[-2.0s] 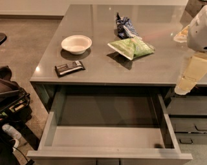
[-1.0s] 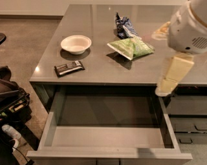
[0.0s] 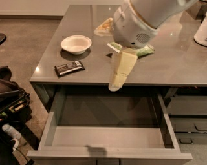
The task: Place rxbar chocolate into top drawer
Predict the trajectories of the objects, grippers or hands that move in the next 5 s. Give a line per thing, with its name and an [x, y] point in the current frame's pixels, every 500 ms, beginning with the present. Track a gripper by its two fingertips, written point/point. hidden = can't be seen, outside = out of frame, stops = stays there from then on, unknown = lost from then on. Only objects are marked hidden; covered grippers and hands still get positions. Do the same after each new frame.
robot gripper: [114, 88]/[96, 33] [109, 84]/[94, 31] [105, 78]/[90, 30] [100, 71]/[84, 29] [96, 70]/[82, 29] [87, 73]/[73, 35] [77, 79]/[63, 43] [71, 84]/[58, 51] [73, 84]/[61, 52] [77, 85]/[65, 56] [78, 86]/[67, 57]

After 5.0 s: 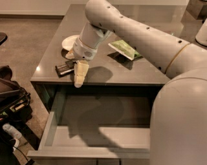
black RXBAR chocolate bar: [70, 68] [70, 69] [70, 71] [71, 74] [71, 76] [74, 77] [76, 78] [76, 83] [86, 99] [98, 114] [99, 117]
robot gripper: [78, 86]/[67, 57] [75, 84]/[66, 61] [73, 83]/[66, 64] [73, 82]/[66, 67] [72, 82]/[67, 71] [74, 83]/[69, 72] [76, 84]/[71, 73] [73, 90]/[72, 73] [82, 106]/[84, 88] [94, 121]/[97, 105] [95, 123]/[98, 109]

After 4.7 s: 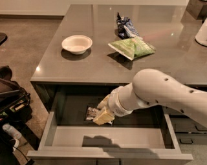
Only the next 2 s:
black RXBAR chocolate bar: [100, 116] [98, 117] [97, 121] [95, 125] [94, 129]
robot gripper: [96, 122]/[99, 107] [95, 124]/[97, 109] [93, 126]/[96, 113] [92, 130]/[95, 117] [91, 133]/[94, 121]

